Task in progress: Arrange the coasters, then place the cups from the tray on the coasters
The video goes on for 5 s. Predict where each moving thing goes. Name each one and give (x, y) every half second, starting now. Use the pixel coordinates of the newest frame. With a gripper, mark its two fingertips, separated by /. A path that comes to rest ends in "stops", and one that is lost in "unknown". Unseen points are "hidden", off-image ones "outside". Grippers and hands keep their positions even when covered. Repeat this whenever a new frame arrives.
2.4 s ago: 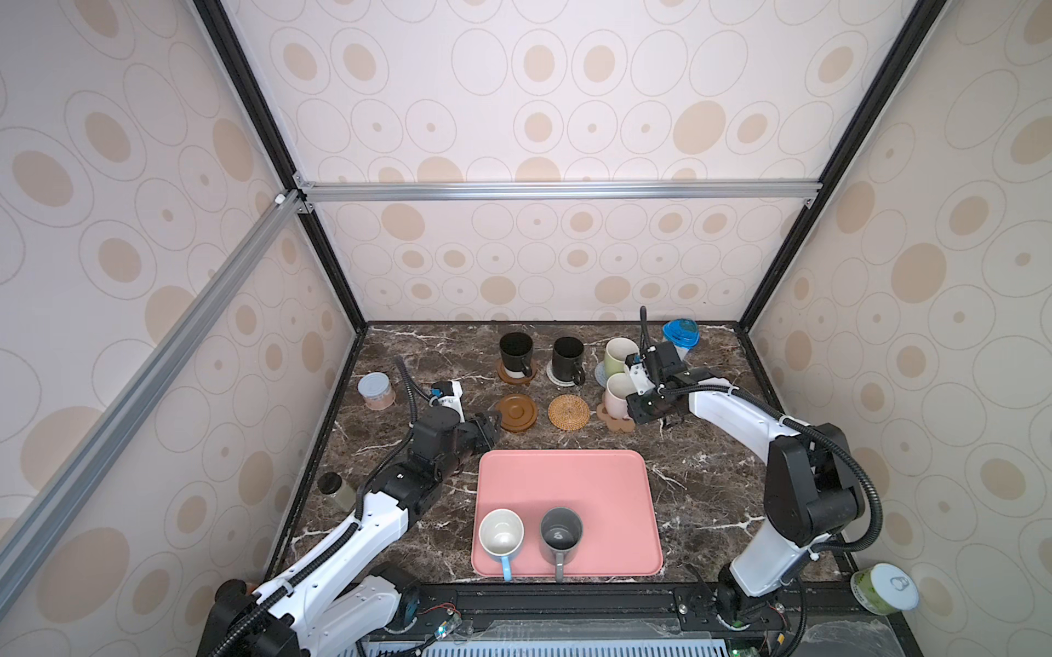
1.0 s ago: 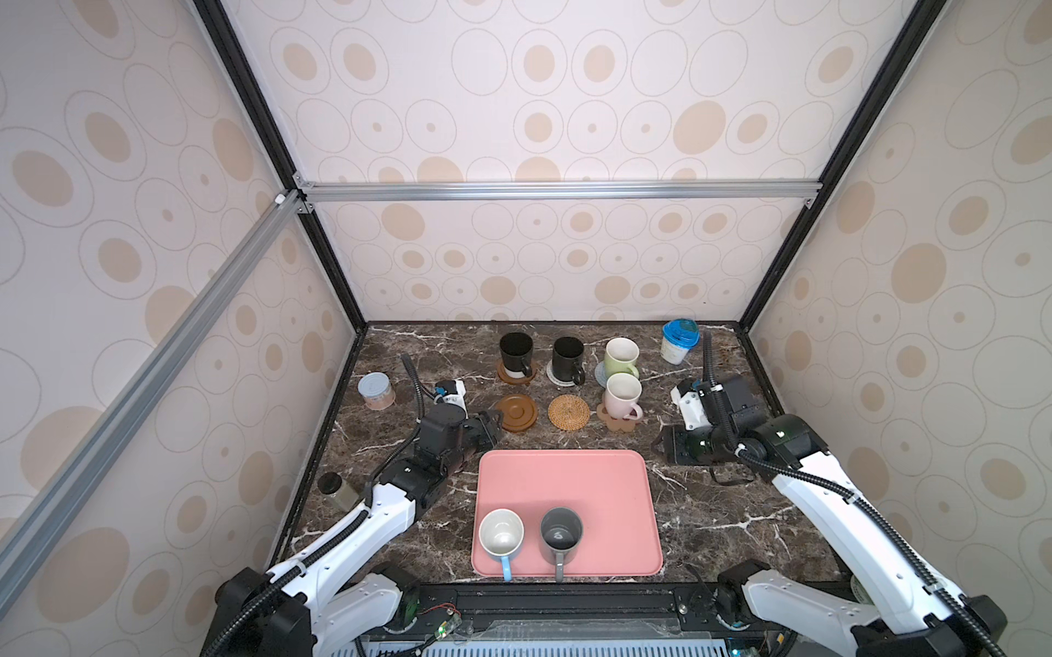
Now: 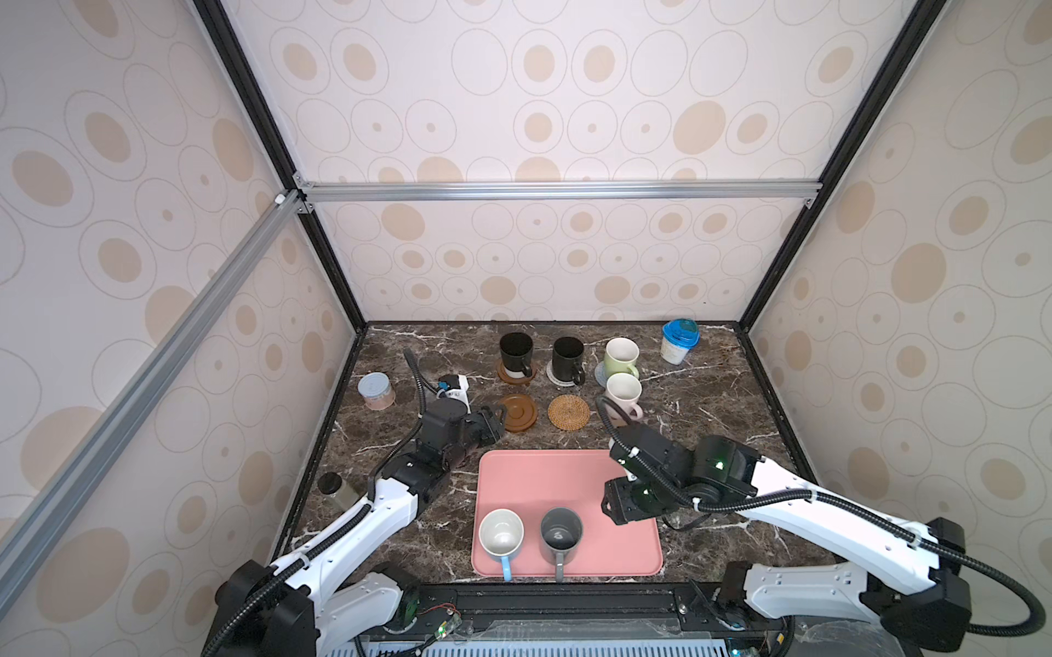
robot's right gripper: (604, 507)/(631, 503) (574, 537)/(606, 526) (557, 552)/(590, 537) (552, 562)/(584, 545) (553, 561)/(585, 545) (562, 550)/(593, 535) (569, 546)/(592, 535) (575, 543)/(589, 536) (575, 540)/(582, 536) stops

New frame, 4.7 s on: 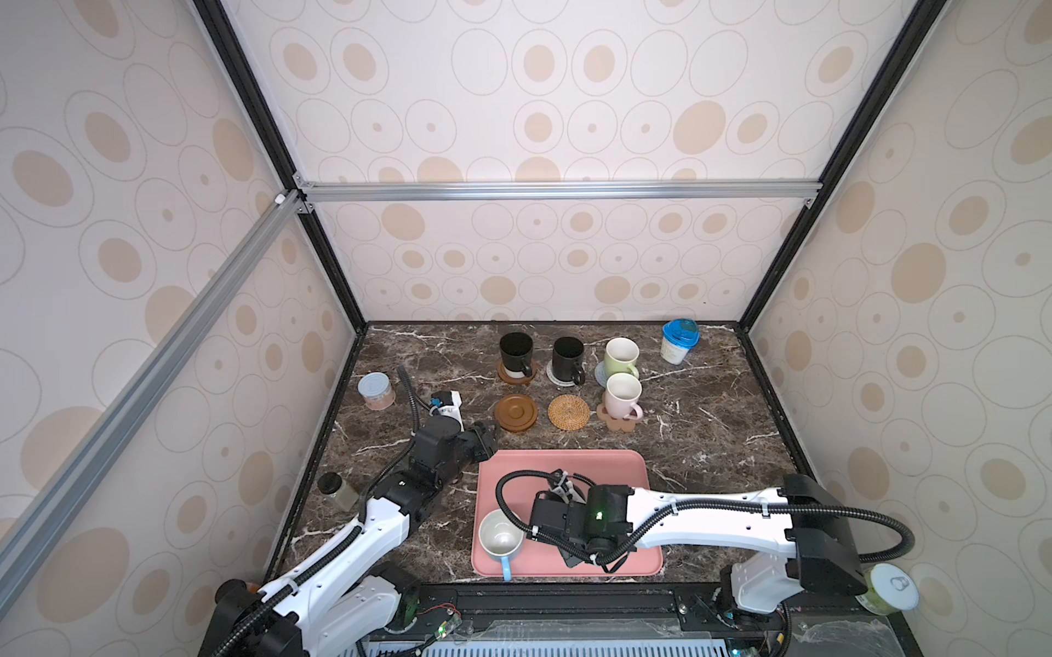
gray mug: hidden hidden hidden hidden (569, 428) (567, 407) (569, 399) stops
robot's right gripper: (575, 536)/(582, 532) (577, 529)/(584, 525) (578, 508)/(584, 504) (584, 471)/(591, 468) (581, 443)/(588, 440) (580, 420)/(586, 417) (581, 410)/(586, 407) stops

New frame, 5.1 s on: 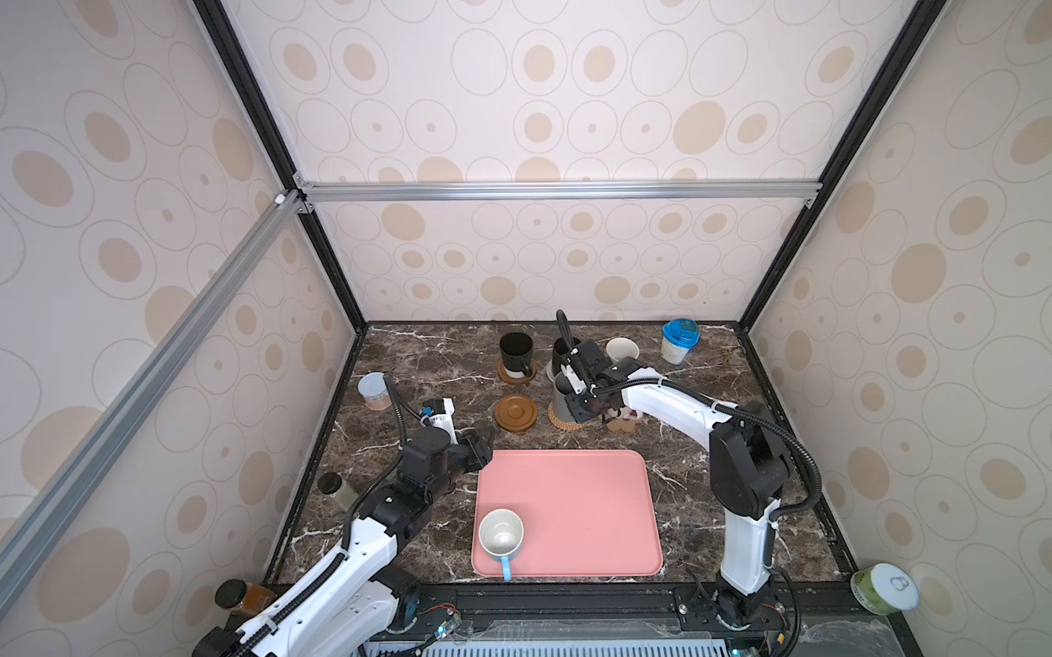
robot's left gripper: (472, 435)/(493, 429) (472, 436)/(493, 430) (470, 442)/(491, 436) (465, 447)/(487, 441) (487, 482)/(512, 479) (514, 546)/(541, 548) (500, 566)/(528, 564) (491, 569)/(516, 565) (494, 571)/(516, 569) (498, 568)/(516, 565) (500, 562)/(514, 560)
robot's right gripper: (577, 410)/(584, 407) (576, 405)/(589, 400) (590, 406)/(606, 400) (604, 441)/(622, 436) (611, 450)/(630, 445) (613, 454)/(631, 449) (620, 459)/(639, 454) (623, 466)/(642, 461) (619, 469)/(638, 464) (616, 472)/(635, 467) (613, 475)/(632, 470)

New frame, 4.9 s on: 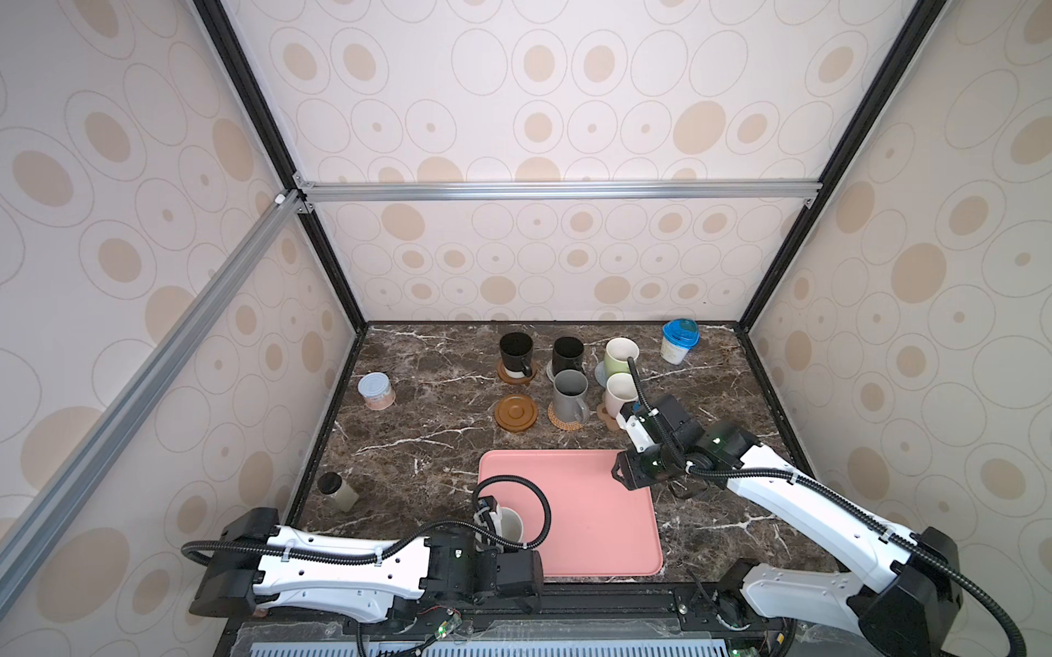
light blue mug with white interior: (501, 532) (501, 528) (503, 525) (506, 520) (507, 517) (510, 511) (505, 489) (503, 452) (509, 433) (514, 414) (518, 402)
robot's left gripper: (500, 563)/(515, 561) (503, 558)/(510, 557) (503, 553)/(510, 552) (507, 548)/(514, 548) (508, 546)/(515, 546) (509, 538)/(516, 537) (505, 516)/(512, 515) (505, 476)/(512, 474) (500, 445)/(506, 443) (515, 421)/(521, 420) (519, 415)/(525, 414)

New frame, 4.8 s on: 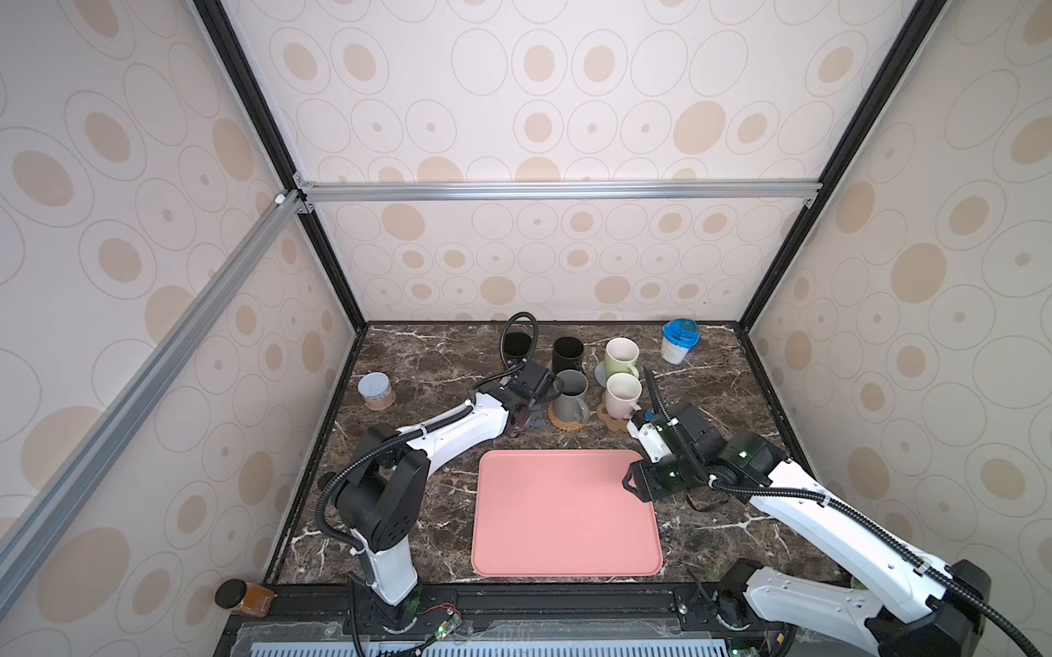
robot's left gripper: (517, 414)/(523, 413) (515, 415)/(521, 414) (514, 416)/(520, 415) (514, 419)/(519, 418) (511, 418)/(525, 415) (514, 414)/(531, 410) (521, 413)/(538, 409) (511, 418)/(534, 413) (421, 423)/(467, 419) (391, 438)/(436, 431) (400, 409)/(444, 406)
robot's right gripper: (625, 484)/(643, 478) (628, 486)/(647, 479) (629, 486)/(648, 480) (632, 487)/(652, 481) (633, 487)/(653, 481) (634, 488)/(654, 482) (633, 488)/(653, 482) (644, 473)/(669, 466) (669, 448)/(717, 445) (695, 432)/(739, 439) (675, 412)/(716, 417)

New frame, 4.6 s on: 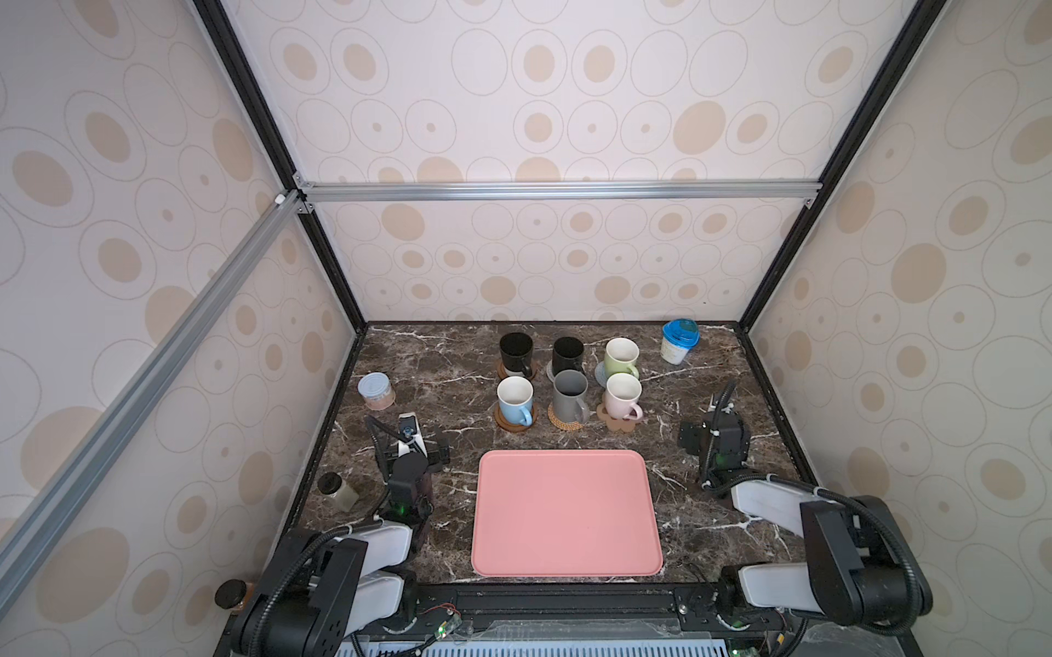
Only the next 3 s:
robot's left gripper: (390, 434)/(434, 427) (402, 407)/(446, 406) stops
robot's right gripper: (690, 422)/(734, 429) (675, 411)/(715, 415) stops

